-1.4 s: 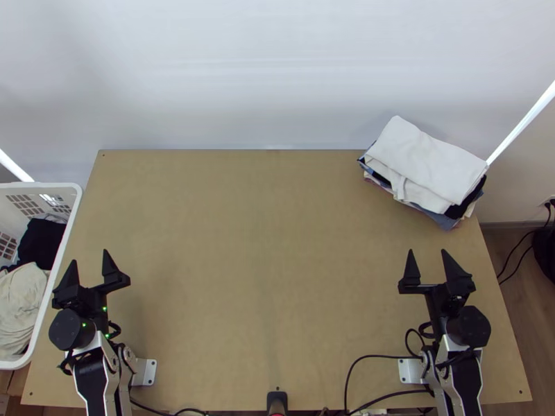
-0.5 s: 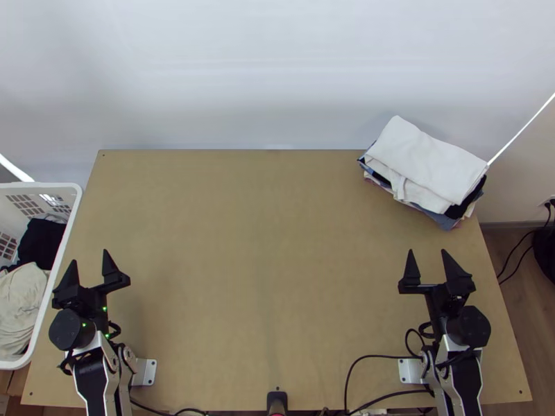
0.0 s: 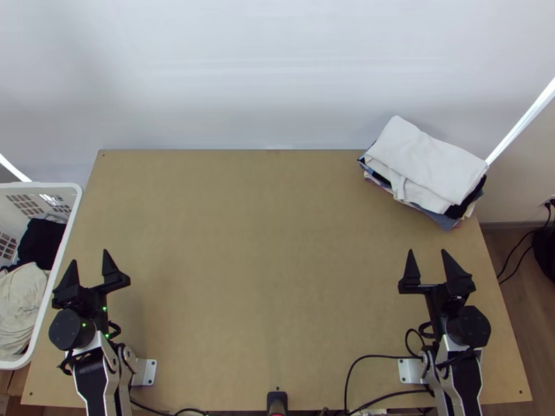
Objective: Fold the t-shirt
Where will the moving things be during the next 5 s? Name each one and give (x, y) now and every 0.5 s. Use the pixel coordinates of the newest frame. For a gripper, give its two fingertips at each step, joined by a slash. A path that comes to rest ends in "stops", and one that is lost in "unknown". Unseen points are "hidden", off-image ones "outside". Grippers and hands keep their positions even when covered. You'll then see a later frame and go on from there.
cream t-shirt: (16, 309) (16, 309) (16, 309) (16, 309) (16, 309) (16, 309) (16, 309) (16, 309) (17, 307) (17, 278) (62, 229)
robot's left gripper: (93, 253)/(93, 253) (93, 253)/(93, 253) (100, 251)/(100, 251) (80, 260)/(80, 260) (27, 236)/(27, 236) (1, 248)/(1, 248) (10, 269)/(10, 269) (29, 285)/(29, 285) (26, 283)/(26, 283) outside (23, 169)/(23, 169)

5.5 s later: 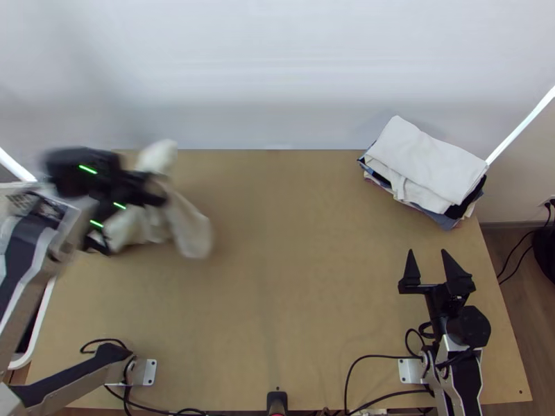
cream t-shirt: (153, 210) (199, 240) (234, 255) (237, 257) (237, 257) (237, 257) (237, 257) (237, 257) (237, 257) (230, 248) (224, 243)
robot's left gripper: (154, 173)/(154, 173) (262, 242)/(262, 242) (315, 268)/(315, 268) (248, 213)/(248, 213) (172, 200)/(172, 200) (177, 212)/(177, 212) (184, 213)/(184, 213) (188, 213)/(188, 213) (196, 218)/(196, 218) (178, 183)/(178, 183) (167, 170)/(167, 170)

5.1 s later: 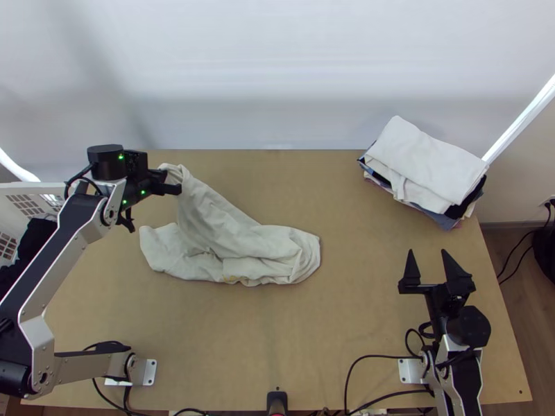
cream t-shirt: (224, 243) (223, 244) (223, 245) (224, 247) (224, 247) (224, 247) (224, 247) (224, 247) (232, 223) (246, 183) (258, 175)
robot's left gripper: (151, 167)/(184, 173) (141, 176)/(176, 181) (136, 184)/(172, 186) (139, 187)/(174, 188) (139, 187)/(175, 187) (158, 188)/(158, 188) (141, 188)/(176, 187) (145, 188)/(168, 187) (147, 180)/(147, 180) (71, 100)/(101, 92) (63, 78)/(63, 78)
robot's right gripper: (427, 249)/(427, 249) (427, 249)/(427, 249) (417, 249)/(417, 249) (376, 254)/(376, 254) (332, 282)/(332, 282) (310, 282)/(310, 282) (300, 276)/(300, 276) (294, 271)/(294, 271) (306, 251)/(306, 251) (334, 193)/(334, 193) (372, 76)/(372, 76)

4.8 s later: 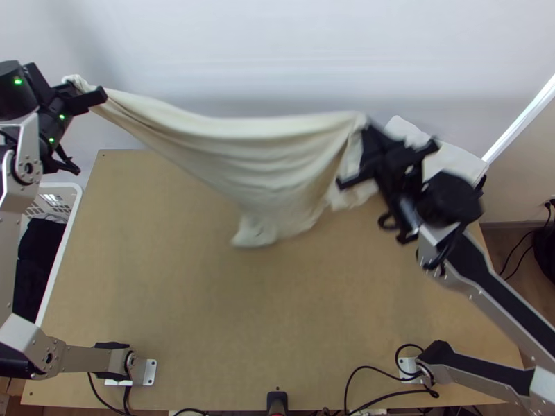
cream t-shirt: (255, 159) (264, 198) (272, 235) (275, 258) (274, 258) (272, 258) (271, 258) (271, 258) (271, 258) (265, 245) (263, 203)
robot's left gripper: (55, 85)/(86, 76) (92, 139)/(92, 139) (134, 250)/(146, 251) (165, 313)/(165, 313) (199, 241)/(199, 241) (247, 223)/(247, 223) (266, 223)/(266, 223) (267, 214)/(267, 214) (268, 216)/(268, 216) (249, 167)/(249, 167) (172, 106)/(172, 106)
robot's right gripper: (361, 113)/(361, 113) (349, 116)/(349, 116) (348, 210)/(348, 210) (344, 238)/(344, 238) (343, 241)/(343, 241) (342, 242)/(342, 242) (342, 244)/(342, 244) (342, 246)/(342, 246) (342, 245)/(342, 245) (347, 241)/(347, 241) (363, 200)/(363, 200)

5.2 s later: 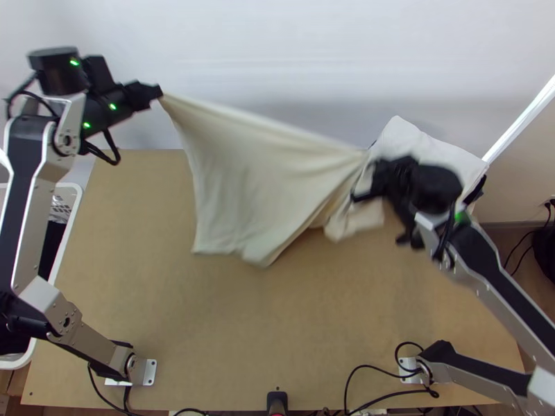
cream t-shirt: (265, 182) (258, 151) (265, 195) (271, 234) stops
robot's left gripper: (137, 91)/(172, 81) (90, 41)/(130, 26) (116, 140)/(154, 133) (126, 180)/(161, 173) (144, 181)/(144, 181) (127, 185)/(160, 177) stops
robot's right gripper: (377, 155)/(377, 155) (387, 70)/(387, 70) (342, 209)/(342, 209) (313, 249)/(313, 249) (317, 210)/(317, 210) (332, 185)/(332, 185) (355, 209)/(355, 209) (342, 267)/(342, 267) (326, 263)/(326, 263) (316, 252)/(316, 252) (317, 249)/(317, 249)

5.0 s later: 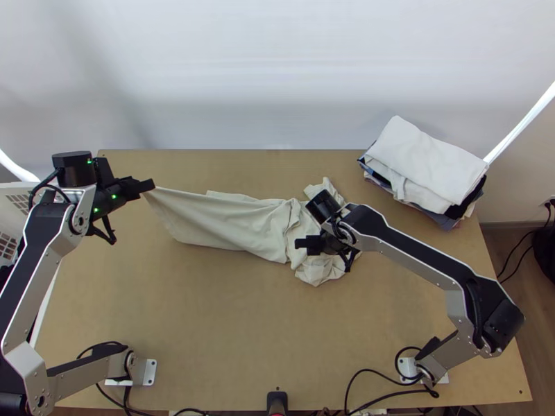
cream t-shirt: (268, 231) (267, 230) (267, 230) (266, 230) (266, 230) (266, 230) (262, 226) (240, 192) (211, 148) (201, 135) (217, 136)
robot's left gripper: (123, 184)/(156, 176) (123, 184)/(156, 176) (122, 184)/(155, 176) (121, 184)/(154, 176) (121, 184)/(154, 176) (121, 184)/(154, 176) (118, 180)/(141, 173) (54, 131)/(81, 121) outside/(8, 54) outside outside
robot's right gripper: (317, 249)/(317, 249) (326, 235)/(326, 235) (328, 225)/(328, 225) (329, 231)/(329, 231) (327, 238)/(327, 238) (325, 237)/(325, 237) (329, 221)/(329, 221) (338, 161)/(338, 161) (378, 45)/(378, 45) (475, 19)/(475, 19) (460, 25)/(460, 25)

